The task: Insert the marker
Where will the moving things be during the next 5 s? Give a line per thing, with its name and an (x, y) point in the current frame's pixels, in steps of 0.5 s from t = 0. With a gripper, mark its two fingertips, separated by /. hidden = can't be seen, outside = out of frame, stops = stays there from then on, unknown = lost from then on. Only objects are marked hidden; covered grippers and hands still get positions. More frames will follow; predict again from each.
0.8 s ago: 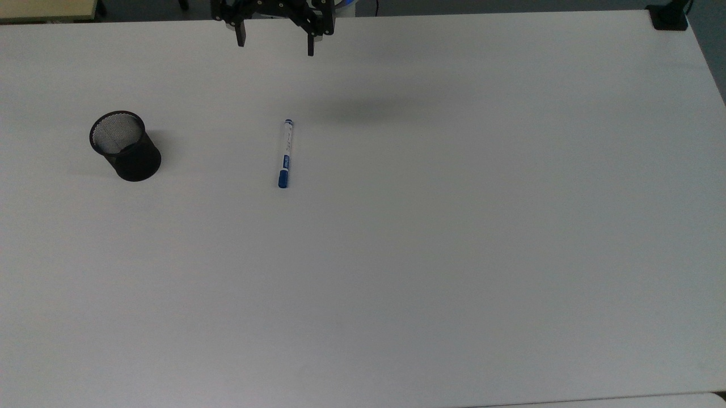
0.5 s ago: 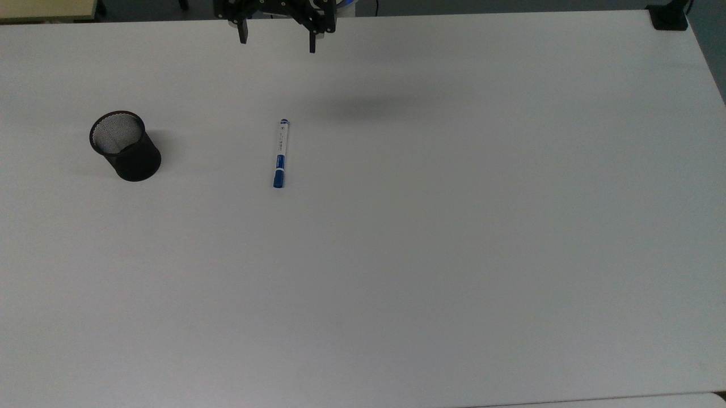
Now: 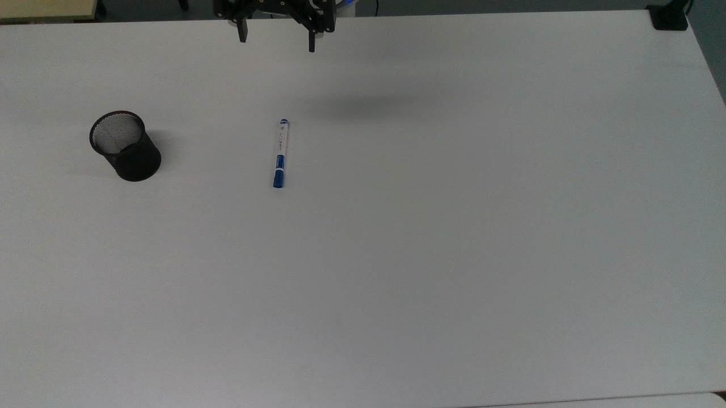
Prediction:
blue and white marker: (281, 153) (281, 153) (281, 153) (281, 153) (281, 153) (278, 153) (235, 149) (138, 131) (100, 132) (110, 141) (121, 143)
gripper: (246, 37)/(309, 45) (243, 54)/(303, 63) (235, 113)/(289, 121) (251, 156)/(295, 161) (271, 174)/(293, 177) (276, 176)/(285, 177) (225, 173)/(235, 176) (106, 144)/(116, 148) (72, 147)/(83, 150) (84, 155)/(94, 159) (75, 148)/(117, 162)

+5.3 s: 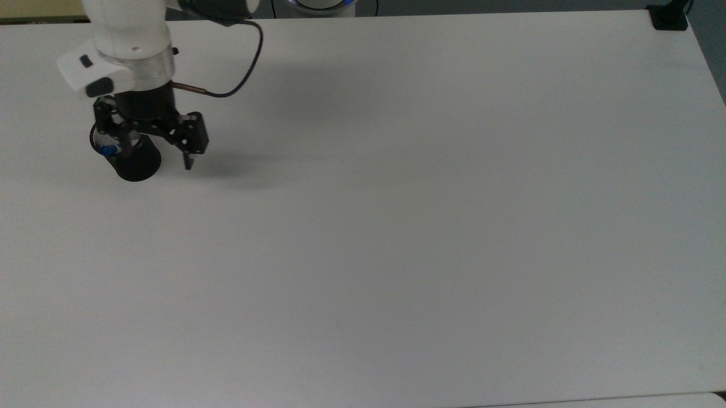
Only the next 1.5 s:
gripper: (130, 153)/(186, 165) (218, 101)/(279, 107) (239, 41)/(303, 46) (236, 41)/(299, 46)

